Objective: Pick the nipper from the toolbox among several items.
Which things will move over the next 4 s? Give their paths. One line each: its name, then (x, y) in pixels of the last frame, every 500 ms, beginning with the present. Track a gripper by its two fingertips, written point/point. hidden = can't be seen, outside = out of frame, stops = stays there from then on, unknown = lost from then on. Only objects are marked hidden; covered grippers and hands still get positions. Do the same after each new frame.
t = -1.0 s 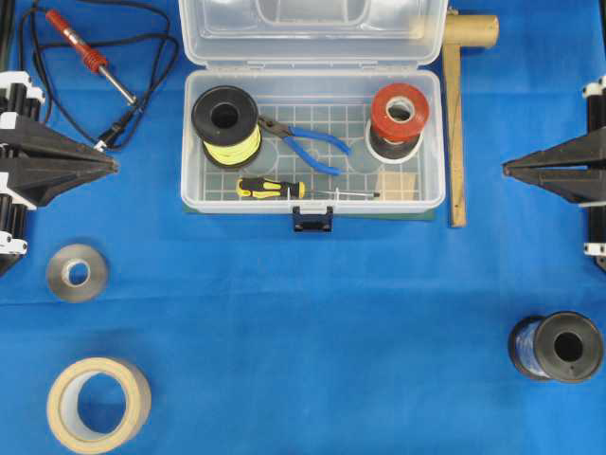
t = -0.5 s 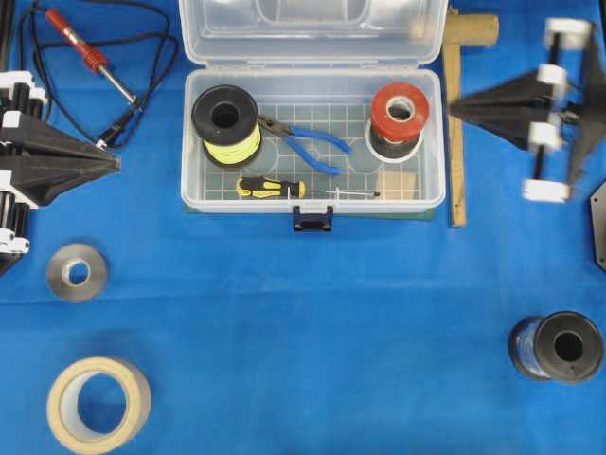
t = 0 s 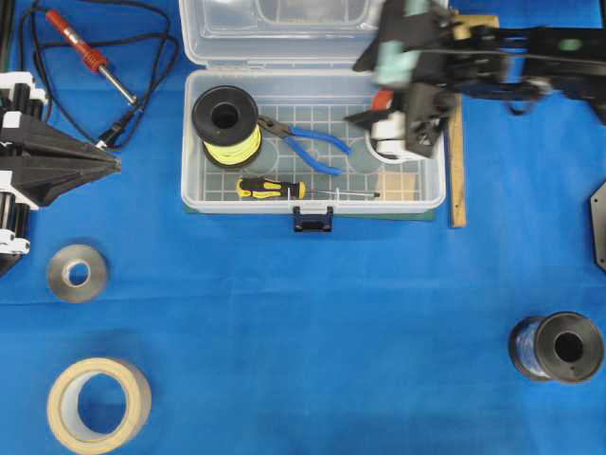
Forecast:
blue-handled nipper: (303, 143) (303, 143) (307, 127) (313, 107) (318, 122) (320, 273) (321, 303) stops
robot's right gripper: (342, 124)/(358, 64) (316, 151)/(327, 102) (312, 141)/(314, 128) (316, 124)/(319, 111) (344, 119)/(347, 103) (341, 285)/(340, 269) (334, 308)/(334, 293) (338, 307)/(342, 249) (425, 237)/(427, 165)

